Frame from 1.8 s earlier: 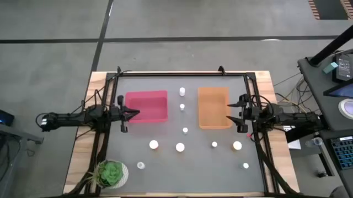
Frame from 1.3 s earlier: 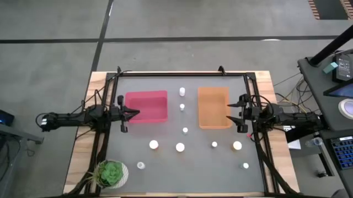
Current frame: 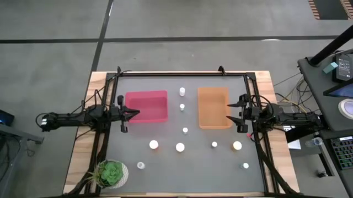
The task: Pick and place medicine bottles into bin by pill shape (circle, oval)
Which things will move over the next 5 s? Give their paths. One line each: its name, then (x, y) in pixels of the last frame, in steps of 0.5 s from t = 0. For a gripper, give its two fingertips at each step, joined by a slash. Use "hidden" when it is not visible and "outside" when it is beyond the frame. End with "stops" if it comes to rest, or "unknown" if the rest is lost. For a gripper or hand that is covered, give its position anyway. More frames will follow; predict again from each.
robot's left gripper: (140, 113)/(140, 113) (140, 113)/(140, 113) (140, 113)/(140, 113) (140, 113)/(140, 113) (136, 107)/(136, 107) (129, 104)/(129, 104) (127, 101)/(127, 101) (137, 97)/(137, 97) (155, 88)/(155, 88) (170, 106)/(170, 106) (152, 146)/(152, 146)
robot's right gripper: (226, 117)/(226, 107) (226, 117)/(226, 107) (226, 117)/(226, 107) (226, 116)/(227, 106) (227, 116)/(227, 106) (229, 112)/(230, 102) (229, 111)/(230, 101) (236, 106)/(238, 96) (239, 105)/(241, 94) stops

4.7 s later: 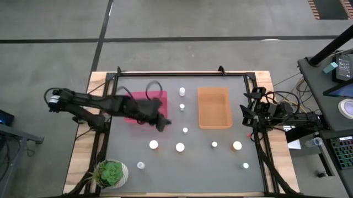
orange pill bottle with white cap: (154, 146) (154, 146) (154, 146) hidden hidden hidden hidden hidden hidden (163, 128) (145, 109)
robot's left gripper: (170, 124)/(170, 124) (146, 145)/(146, 145) (149, 143)/(150, 145) (151, 140)/(152, 149) (153, 139)/(153, 148) (153, 140)/(154, 149) (154, 141)/(155, 150) (154, 141)/(155, 149) (157, 142)/(158, 150) (161, 123)/(162, 130) (143, 98)/(147, 103)

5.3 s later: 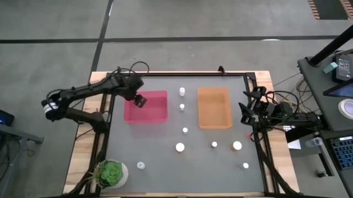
robot's left gripper: (134, 96)/(139, 99) (130, 95)/(135, 99) (130, 95)/(135, 98) (130, 94)/(136, 97) (129, 94)/(136, 98) (142, 87)/(148, 92) (161, 93)/(163, 102) (164, 101)/(164, 112) (157, 98)/(158, 109) (153, 99)/(154, 110) (151, 99)/(152, 110)
robot's right gripper: (237, 103)/(241, 93) (237, 103)/(241, 93) (237, 103)/(241, 93) (237, 103)/(241, 93) (237, 103)/(241, 93) (237, 103)/(241, 93) (237, 103)/(238, 94) (232, 101)/(232, 92) (212, 102)/(213, 95) (195, 105)/(197, 99) (179, 104)/(183, 98)

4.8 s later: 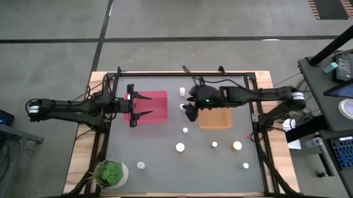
small white medicine bottle: (182, 92) hidden (182, 92) (182, 92) (182, 92) (182, 92) (182, 92) hidden hidden hidden (159, 103)
robot's left gripper: (152, 99)/(152, 110) (151, 99)/(151, 110) (150, 98)/(150, 109) (146, 96)/(148, 107) stops
robot's right gripper: (182, 105)/(186, 99) (180, 100)/(185, 94) (179, 87)/(184, 82) (181, 84)/(186, 79) (180, 84)/(185, 79) (177, 90)/(182, 85) (177, 92)/(182, 87) (178, 93)/(182, 89) (178, 90)/(181, 87) (168, 96)/(170, 92) (157, 105)/(159, 100)

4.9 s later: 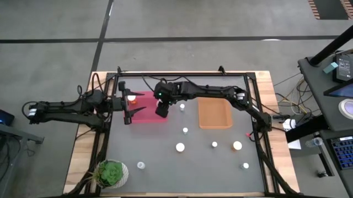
robot's left gripper: (144, 95)/(146, 106) (144, 95)/(146, 106) (144, 95)/(146, 106) (144, 95)/(146, 106) (144, 95)/(146, 106) (148, 96)/(149, 106) (156, 96)/(157, 107) (167, 103)/(167, 113) (177, 120)/(176, 131) (180, 134)/(178, 143) (180, 139)/(179, 151)
robot's right gripper: (159, 104)/(160, 99) (156, 107)/(158, 103) (158, 110)/(159, 105) (157, 110)/(159, 104) (160, 107)/(162, 100) (176, 117)/(177, 109) (191, 125)/(192, 117) (206, 120)/(206, 111) (217, 118)/(217, 108) (223, 115)/(224, 105) (223, 115)/(223, 106)

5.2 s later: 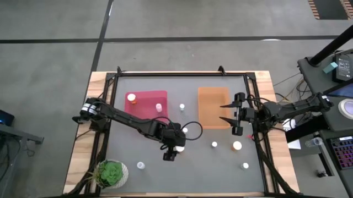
orange pill bottle with white cap: (180, 148) (180, 148) (180, 148) (180, 148) (180, 148) (179, 146) (174, 139) (171, 134) hidden hidden hidden
robot's left gripper: (181, 141)/(179, 153) (182, 141)/(180, 153) (183, 141)/(182, 153) (181, 143)/(180, 154) (181, 142)/(180, 152) (181, 144)/(180, 151) (179, 141)/(179, 149) (165, 115)/(166, 123) (147, 98)/(152, 104) (145, 93)/(150, 97) (146, 95)/(151, 99)

